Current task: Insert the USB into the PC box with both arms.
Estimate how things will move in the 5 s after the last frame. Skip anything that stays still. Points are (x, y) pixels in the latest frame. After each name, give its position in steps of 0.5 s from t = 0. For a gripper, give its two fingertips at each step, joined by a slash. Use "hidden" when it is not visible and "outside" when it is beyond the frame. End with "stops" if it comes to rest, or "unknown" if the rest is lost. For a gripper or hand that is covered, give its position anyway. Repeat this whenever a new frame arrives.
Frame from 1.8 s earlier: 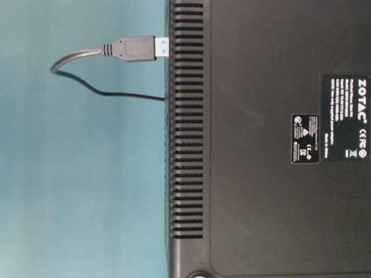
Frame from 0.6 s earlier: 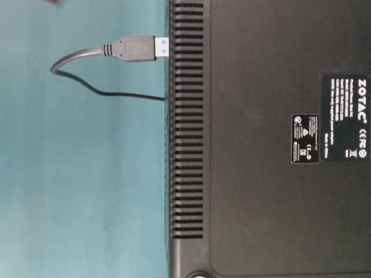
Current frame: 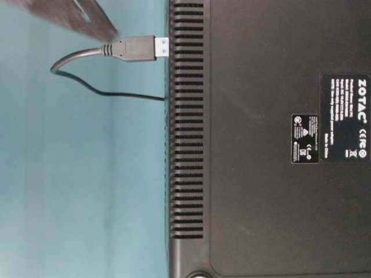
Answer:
black USB plug with cable: (134, 49) (134, 49) (134, 49) (120, 54) (109, 92) (126, 118) (130, 123) (130, 126) (132, 121) (136, 118) (138, 120)
black robot gripper: (109, 39)/(117, 34) (122, 49)/(136, 49) (133, 51)/(140, 53) (120, 56)/(123, 56) (110, 93)/(113, 94) (128, 119)/(130, 119) (133, 124)/(134, 123) (135, 127)/(135, 125) (137, 123)/(138, 121) (141, 118)/(141, 118) (143, 120)/(144, 120)

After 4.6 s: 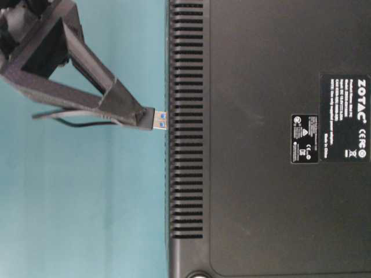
black USB plug with cable: (136, 118) (138, 120) (139, 122) (141, 125) (140, 126) (140, 127) (140, 127) (139, 122) (140, 123) stops
black robot gripper: (141, 118)/(142, 118) (144, 120)/(144, 120) (146, 123)/(146, 123) (148, 126)/(148, 125) (148, 126)/(147, 124) (141, 126)/(142, 124) (128, 136)/(132, 130) (115, 138)/(118, 129) (113, 144)/(114, 134) stops

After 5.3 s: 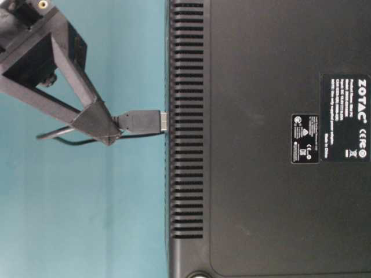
black robot gripper: (115, 140)/(117, 132) (118, 143)/(119, 135) (119, 143)/(121, 135) (118, 142)/(121, 134) (118, 139)/(121, 132) (114, 130)/(119, 124) (103, 126)/(111, 120) (105, 129)/(109, 124) (105, 132)/(110, 126) (104, 130)/(112, 124) (90, 96)/(100, 90)

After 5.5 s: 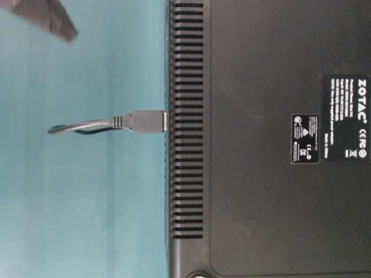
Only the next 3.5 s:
black robot gripper: (69, 39)/(75, 35) (67, 2)/(72, 1) outside outside outside outside outside outside

